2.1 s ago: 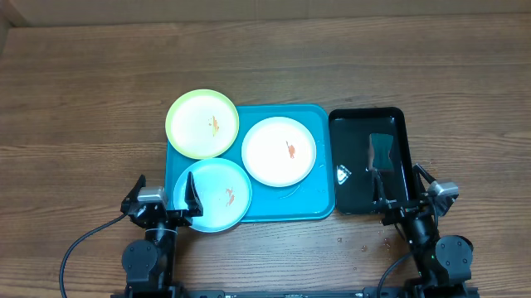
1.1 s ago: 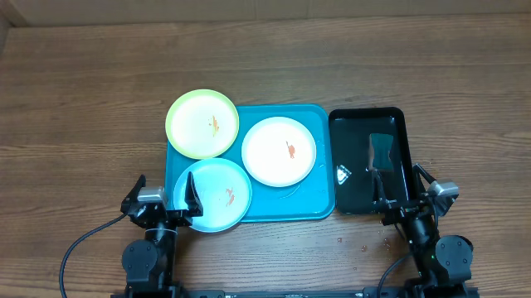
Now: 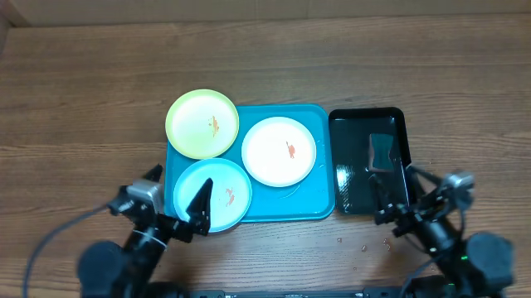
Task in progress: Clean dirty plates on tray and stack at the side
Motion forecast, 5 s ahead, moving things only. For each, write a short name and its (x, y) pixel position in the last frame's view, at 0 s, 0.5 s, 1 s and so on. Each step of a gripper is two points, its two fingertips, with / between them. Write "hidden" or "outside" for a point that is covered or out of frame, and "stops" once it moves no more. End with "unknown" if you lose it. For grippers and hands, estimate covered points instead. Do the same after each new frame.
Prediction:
robot's left gripper: (162, 166)/(208, 178) (175, 139)/(216, 138) (211, 139)/(219, 138) (226, 153)/(243, 150) (226, 145)/(240, 143) (227, 151)/(242, 148) (226, 152)/(241, 150) (225, 153)/(241, 150) (224, 153)/(240, 150) (223, 152)/(238, 150) (229, 148)/(240, 146)
robot's right gripper: (374, 176)/(410, 165) (364, 135)/(408, 140) (356, 132)/(391, 138) (363, 134)/(395, 139) (368, 137)/(396, 142) (373, 142)/(395, 146) (374, 149)/(392, 151) (372, 152)/(393, 154) (377, 157)/(385, 157) (379, 159)/(379, 159) (378, 159)/(379, 159)

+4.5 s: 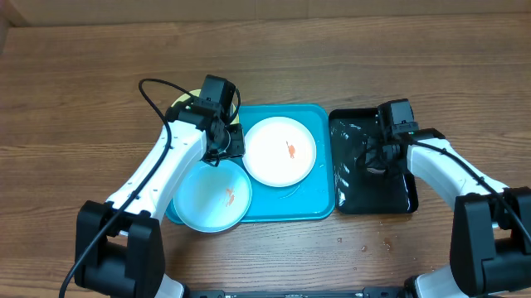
green sponge: (377, 156) (377, 157) (377, 157) (377, 158) (377, 158) (377, 158) (378, 153) (363, 136) (339, 127) hidden (297, 152)
robot's left gripper: (223, 152)/(238, 150) (229, 148)/(240, 146) (240, 157)/(249, 156) (245, 156)/(245, 156) (240, 154)/(240, 154) stops
robot's right gripper: (379, 159)/(379, 159) (378, 159)/(379, 159) (378, 159)/(379, 159) (378, 160)/(378, 160) (379, 156)/(379, 156) (379, 160)/(380, 160) (380, 156)/(380, 156) (368, 133)/(368, 133) (312, 137)/(313, 137) (296, 146)/(297, 146) (301, 155)/(301, 155)

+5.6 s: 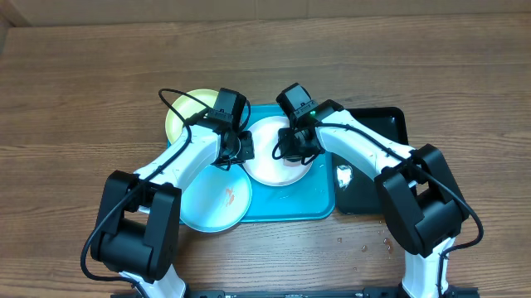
green sponge: (295, 149) (284, 156) (291, 147) (299, 136) (294, 135) (290, 144) (292, 149) (283, 155) (278, 156) (326, 150) (364, 151)
robot's right gripper: (293, 152)/(293, 152) (283, 161)/(284, 161) (272, 151)/(272, 151) (308, 137)/(308, 137) (290, 139)/(290, 139) (292, 149)/(292, 149) (294, 154)/(294, 154) (283, 164)/(283, 164) (269, 163)/(269, 163) (320, 143)/(320, 143) (366, 154)/(367, 154)

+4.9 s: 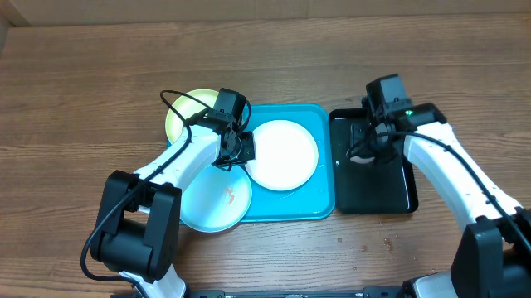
white plate: (281, 155) (283, 155) (286, 156) (286, 156) (284, 150) (295, 138) (318, 124) (342, 109) (369, 88) stops
green sponge: (362, 145) (368, 162) (370, 167) (372, 166) (372, 166) (372, 166) (372, 166) (372, 166) hidden hidden hidden
robot's left gripper: (243, 156)/(243, 156) (246, 156)/(246, 156) (246, 156)/(249, 156) (244, 156)/(251, 155) (247, 156)/(247, 156) (244, 116)/(244, 116) (267, 98)/(267, 98) (308, 97)/(308, 97) (350, 79)/(350, 79) stops
robot's right gripper: (363, 148)/(363, 148) (372, 166)/(372, 166) (367, 169)/(386, 169) (373, 139)/(393, 141) (410, 133)/(448, 150) stops

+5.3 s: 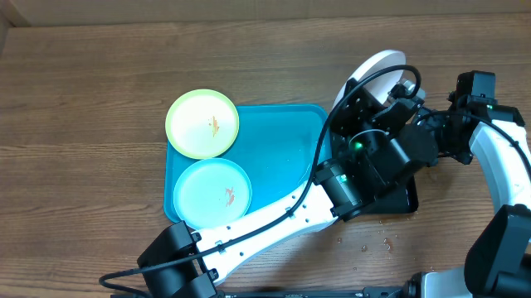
white plate: (368, 87) (307, 115) (221, 118) (136, 122) (108, 135) (116, 141) (126, 139) stops
robot's left gripper: (349, 82)/(349, 82) (322, 114)/(322, 114) (213, 90)/(213, 90) (91, 133)/(91, 133) (75, 158)/(75, 158) (85, 164)/(85, 164) (93, 165)/(105, 152) (141, 177)/(157, 161) (168, 189)/(188, 180) (166, 190)/(186, 181) (171, 208)/(186, 201)

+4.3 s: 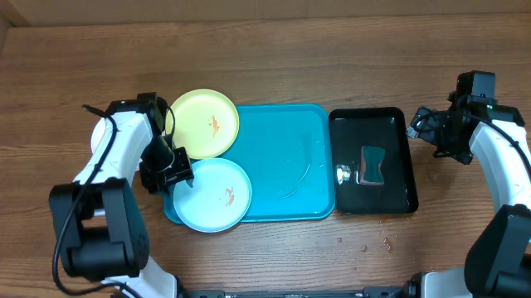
light blue plate: (212, 195) (212, 195) (218, 195) (226, 196) (251, 192) (289, 182) (293, 180) stops
robot's left gripper: (170, 194)/(190, 186) (168, 201)/(187, 192) (172, 213)/(184, 208) (178, 212)/(179, 212) (219, 202)/(219, 202) (254, 187)/(254, 187) (254, 184)/(255, 184) (243, 187)/(259, 185) (229, 187)/(248, 187) (230, 171)/(250, 170) (226, 176)/(256, 175)

